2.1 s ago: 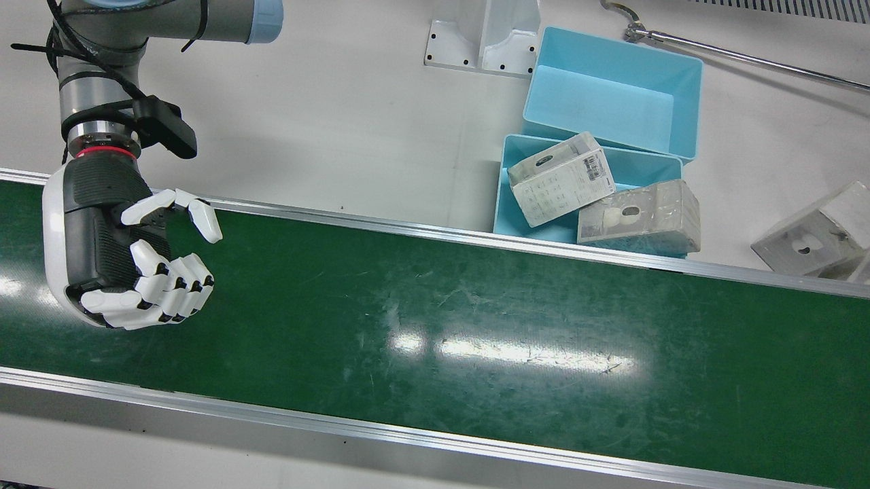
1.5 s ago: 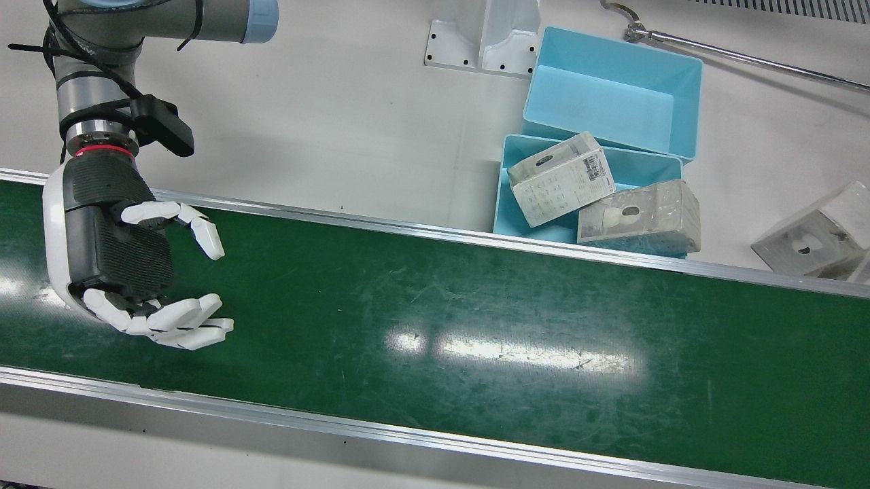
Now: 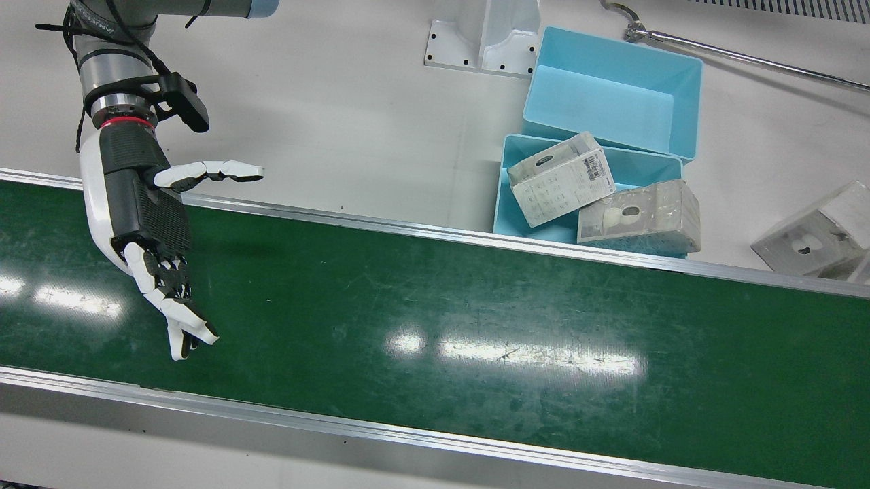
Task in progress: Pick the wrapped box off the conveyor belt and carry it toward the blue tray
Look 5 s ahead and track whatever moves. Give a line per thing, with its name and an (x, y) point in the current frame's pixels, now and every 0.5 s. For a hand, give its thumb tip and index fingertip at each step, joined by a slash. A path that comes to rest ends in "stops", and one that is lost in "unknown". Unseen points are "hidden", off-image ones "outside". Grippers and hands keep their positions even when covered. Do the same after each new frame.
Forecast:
plastic-wrapped white box: hidden hidden hidden hidden hidden hidden (869, 355) (867, 351) (866, 346) (861, 341) (849, 336)
five-fingered robot hand: (262, 174)/(215, 341) (269, 166)/(236, 333) (273, 168)/(249, 324) (274, 171)/(253, 318) (272, 167)/(251, 318) (269, 159)/(250, 320) (267, 152)/(249, 321) (268, 152)/(248, 323) (269, 156)/(248, 325) stops

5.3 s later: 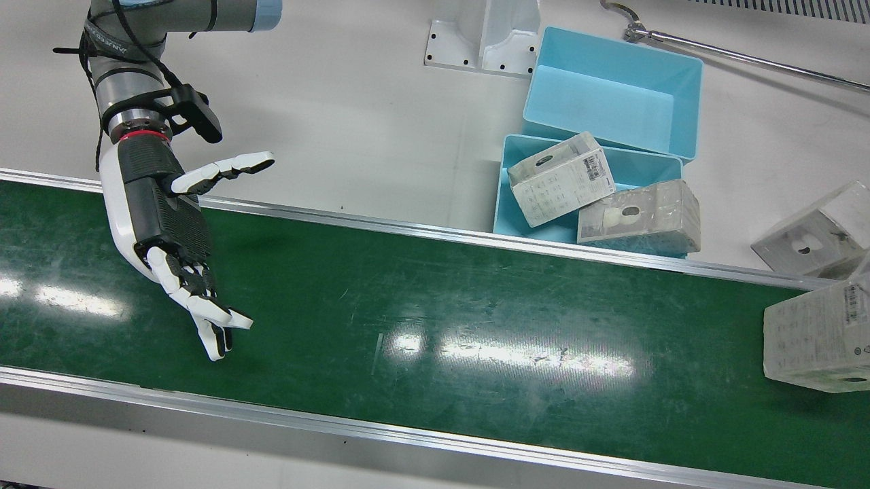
plastic-wrapped white box: (843, 333) (823, 329) (801, 325) (778, 321) (754, 317) (729, 313) (701, 309) (672, 305) (644, 301) (617, 297) (590, 294)
five-fingered robot hand: (273, 159)/(252, 323) (274, 161)/(256, 319) (275, 164)/(258, 317) (276, 165)/(259, 317) (277, 166)/(259, 318) (279, 166)/(262, 315) (281, 165)/(264, 312) (282, 164)/(266, 310) stops

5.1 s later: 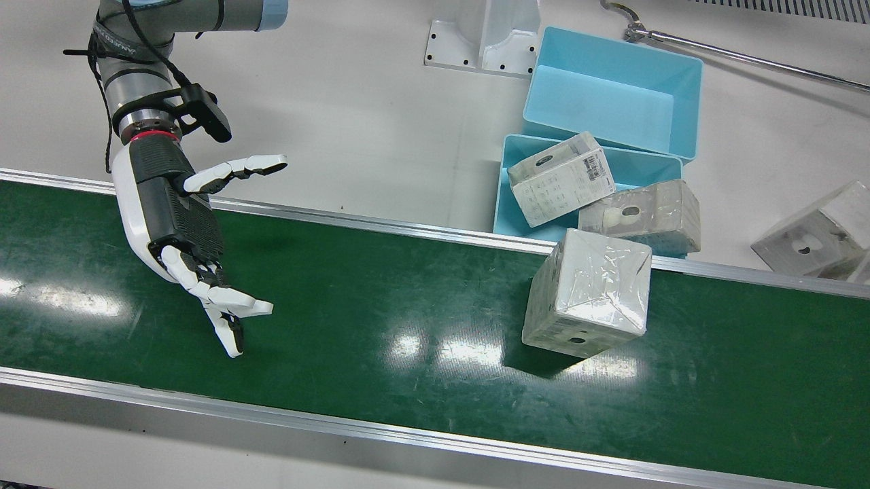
plastic-wrapped white box: (587, 293) (560, 290) (533, 286) (505, 281) (477, 277) (464, 275) (451, 273) (447, 265) (501, 214) (555, 162) (567, 169)
five-fingered robot hand: (287, 162)/(272, 308) (296, 169)/(282, 308) (330, 185)/(318, 309) (380, 207)/(371, 310) (412, 201)/(395, 334) (421, 209)/(415, 327) (428, 217)/(435, 319) (441, 218)/(460, 303) (485, 172)/(516, 241) (530, 126)/(573, 179) (565, 102)/(608, 170)

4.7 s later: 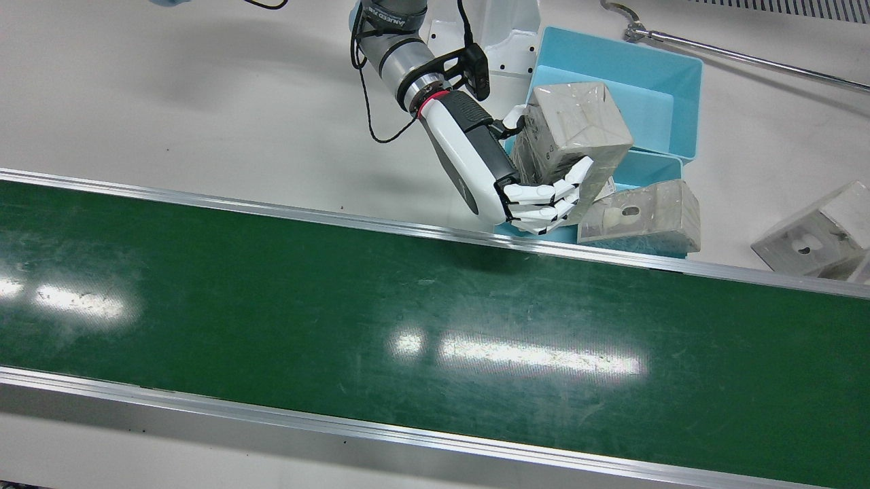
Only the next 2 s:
plastic-wrapped white box: (571, 147) (565, 179) (559, 211) (558, 224) (560, 224)
five-fingered robot hand: (544, 111)/(590, 160) (574, 99)/(616, 174) (604, 86)/(643, 187) (564, 114)/(588, 175) (506, 152)/(514, 155)

